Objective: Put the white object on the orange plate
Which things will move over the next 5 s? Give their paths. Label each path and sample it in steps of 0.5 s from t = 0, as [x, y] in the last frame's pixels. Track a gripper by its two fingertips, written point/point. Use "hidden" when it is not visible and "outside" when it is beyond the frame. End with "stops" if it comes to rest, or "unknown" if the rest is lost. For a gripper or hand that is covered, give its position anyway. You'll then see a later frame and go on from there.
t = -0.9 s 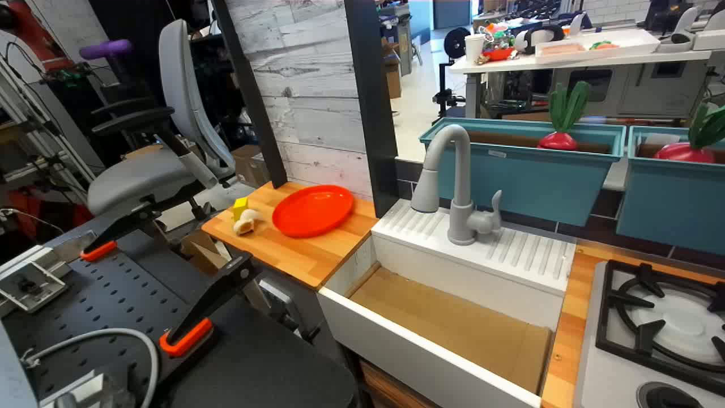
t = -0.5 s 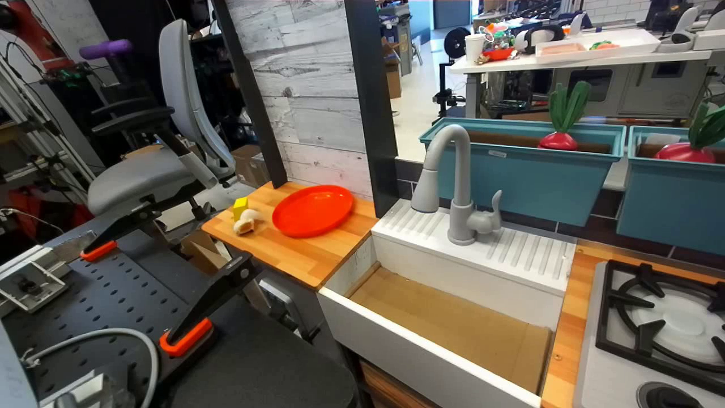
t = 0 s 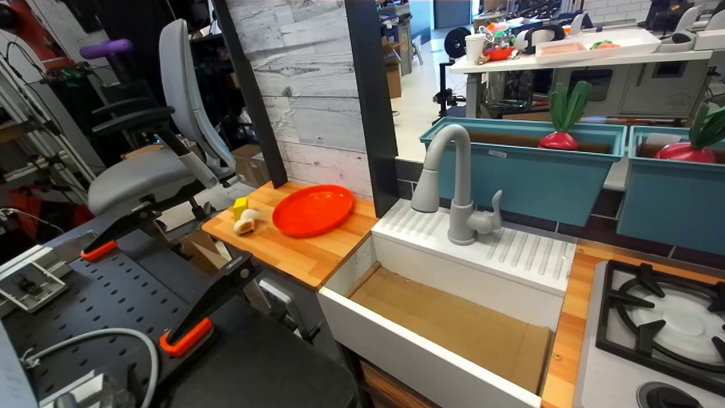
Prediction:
small white plush toy: [246, 222] [246, 222] [246, 222] [246, 222] [246, 222] [246, 222] [248, 221] [254, 219] [255, 216] [262, 194] [276, 179]
gripper: [97, 15]/[99, 31] [176, 142]/[173, 135] [198, 208]/[196, 198] [206, 202]/[203, 192] [234, 216]/[228, 202] [244, 231]/[236, 215] [252, 228]/[243, 214] [258, 230]/[251, 219] [257, 226]/[255, 222] [256, 203]/[255, 201] [280, 186]/[279, 183]

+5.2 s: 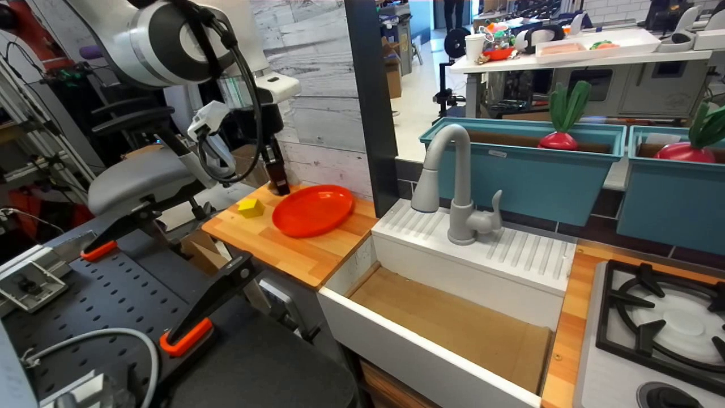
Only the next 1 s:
small white plush toy: [283, 182] [296, 203] [293, 220]
gripper: [286, 194]/[285, 191] [297, 214]/[296, 208] [302, 214]/[299, 199]

